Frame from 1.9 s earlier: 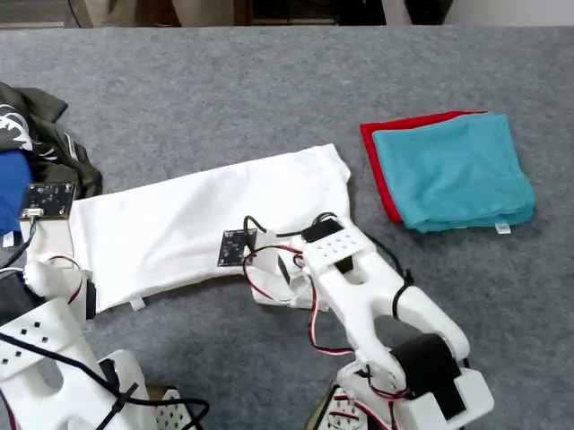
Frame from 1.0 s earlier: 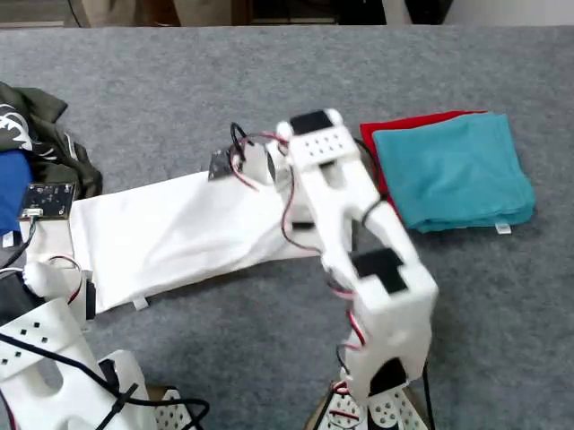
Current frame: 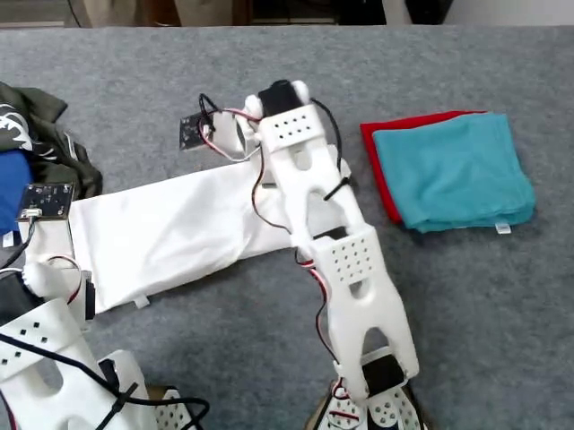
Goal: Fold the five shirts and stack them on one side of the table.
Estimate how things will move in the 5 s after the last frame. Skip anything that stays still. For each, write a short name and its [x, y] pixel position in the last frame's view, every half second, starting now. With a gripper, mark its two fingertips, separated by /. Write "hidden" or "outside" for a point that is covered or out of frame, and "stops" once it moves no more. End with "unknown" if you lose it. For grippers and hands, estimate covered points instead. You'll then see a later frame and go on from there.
white shirt: [208, 222] [208, 222] [208, 222] [208, 222] [208, 222] [208, 222] [209, 222] [215, 217] [236, 209] [261, 203] [270, 200]
left gripper: [76, 271]/[89, 271] [75, 269]/[88, 269] [73, 268]/[86, 268] [66, 270]/[89, 271] [65, 274]/[94, 271] [76, 276]/[103, 270] [86, 270]/[101, 267] [98, 242]/[105, 240] [169, 211]/[176, 210] [261, 186]/[268, 186] [293, 176]/[314, 176]
right gripper: [276, 185]/[274, 177] [286, 189]/[284, 181] [295, 180]/[293, 172] [345, 165]/[345, 156] [382, 169]/[384, 160] [389, 181]/[390, 172] [390, 184]/[392, 175] [384, 157]/[387, 148] [386, 92]/[390, 83] [451, 93]/[456, 83] [473, 95]/[478, 84]

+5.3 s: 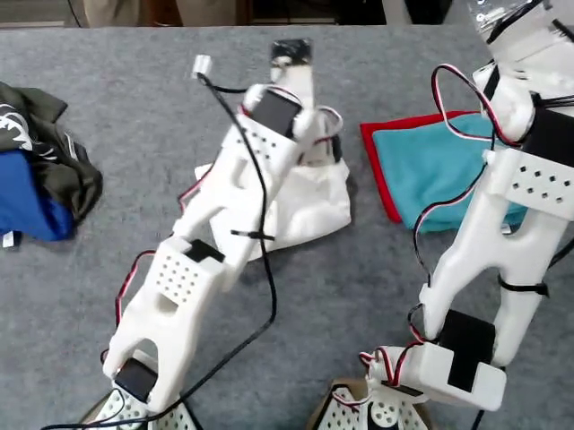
left gripper: [303, 172]/[334, 172] [175, 115]/[208, 103] [91, 170]/[121, 156] [90, 224]/[118, 215] [91, 233]/[120, 225] stops
right gripper: [478, 93]/[483, 82] [339, 115]/[343, 104] [276, 175]/[276, 159] [280, 192]/[280, 181] [335, 197]/[335, 189] [317, 185]/[316, 173] [296, 187]/[296, 176] [304, 195]/[303, 185] [265, 179]/[265, 165] [290, 200]/[289, 192] [341, 203]/[340, 195]

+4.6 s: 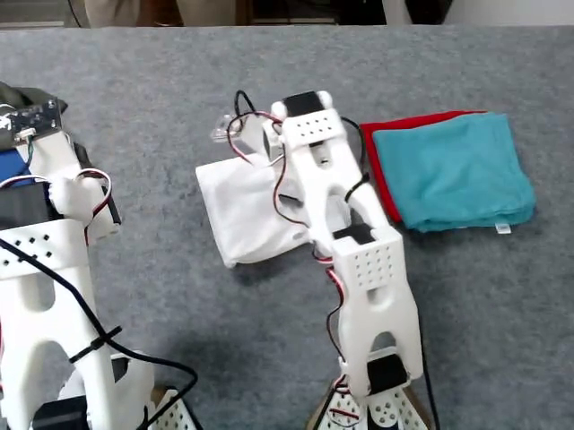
left gripper: [91, 236]/[120, 228] [91, 236]/[120, 228] [100, 235]/[127, 227] [142, 229]/[168, 226] [178, 181]/[199, 177] [196, 179]/[212, 181] [201, 175]/[209, 176] [196, 163]/[210, 163] [198, 177]/[207, 177] [192, 165]/[204, 165] [189, 190]/[203, 191]
right gripper: [297, 205]/[296, 197] [352, 202]/[351, 194] [364, 202]/[362, 190] [353, 233]/[352, 222] [361, 186]/[361, 175] [319, 170]/[319, 157] [334, 150]/[334, 143] [348, 163]/[348, 152] [343, 231]/[343, 223] [355, 214]/[355, 205] [355, 190]/[355, 178]

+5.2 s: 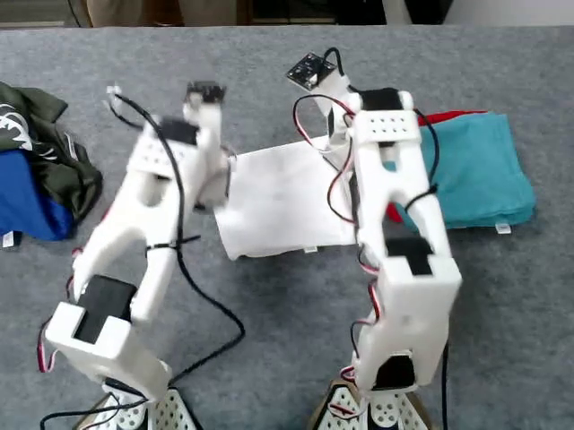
left gripper: [189, 210]/[203, 211] [200, 254]/[213, 257] [196, 245]/[213, 248] [168, 254]/[187, 255] [165, 253]/[183, 253] stops
right gripper: [352, 177]/[352, 165] [356, 186]/[356, 177] [368, 154]/[368, 142] [367, 198]/[362, 184] [348, 248]/[329, 231] [340, 241]/[312, 223] [330, 230]/[303, 216] [327, 220]/[303, 211] [334, 218]/[311, 211] [336, 215]/[315, 210] [330, 211]/[316, 208]

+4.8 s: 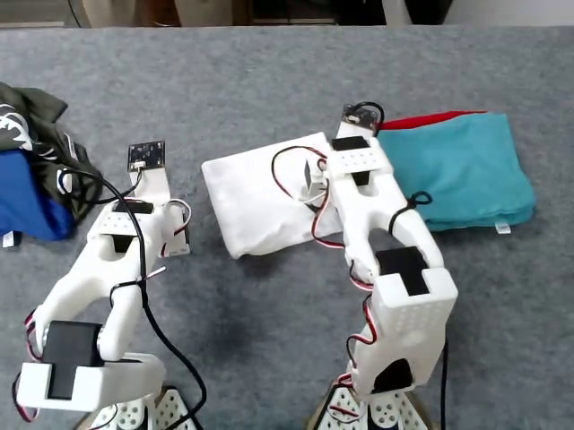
white shirt: [277, 194] [277, 193] [325, 181] [372, 169] [414, 163] [448, 164] [460, 173] [460, 179] stops
left gripper: [163, 253]/[181, 253] [163, 253]/[181, 253] [163, 253]/[181, 253] [163, 253]/[181, 253] [163, 253]/[181, 253] [163, 253]/[181, 253] [163, 253]/[181, 253] [163, 253]/[181, 253] [163, 253]/[181, 253] [63, 235]/[83, 224] [7, 223]/[23, 210]
right gripper: [334, 213]/[316, 209] [325, 209]/[317, 207] [375, 190]/[368, 187] [425, 171]/[419, 168] [469, 162]/[462, 159] [502, 170]/[495, 166] [515, 177]/[509, 173] [519, 183]/[504, 182] [518, 177]/[494, 174] [452, 164]/[423, 158] [409, 155]/[377, 148]

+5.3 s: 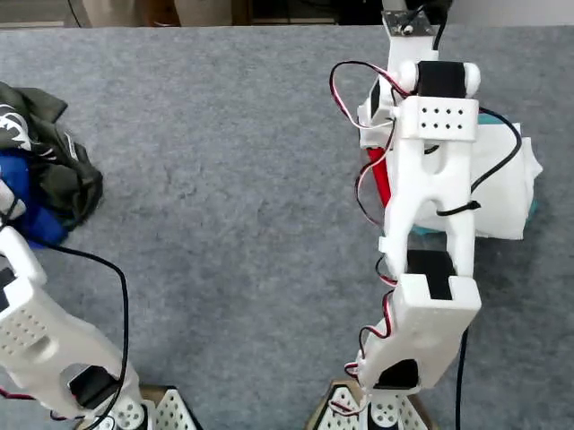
blue printed shirt: [23, 204] [23, 211] [24, 207] [22, 206] [54, 202] [140, 199] [190, 225] [191, 224] [192, 222] [204, 221] [251, 226]
dark olive printed shirt: [45, 152] [45, 152] [45, 152] [45, 153] [45, 157] [45, 164] [45, 164] [44, 162] [44, 159] [45, 162] [54, 182]
left gripper: [13, 221]/[22, 215] [16, 184]/[29, 175] [96, 209]/[126, 195] [15, 222]/[34, 208] [74, 229]/[82, 224] [199, 234]/[210, 230] [184, 228]/[224, 208] outside outside outside outside
right gripper: [404, 154]/[371, 147] [404, 154]/[372, 147] [403, 154]/[371, 147] [401, 154]/[368, 147] [400, 154]/[368, 147] [400, 154]/[368, 147] [382, 159]/[354, 152] [338, 173]/[319, 166] [294, 187]/[284, 181] [270, 200]/[267, 193] [315, 202]/[311, 196]

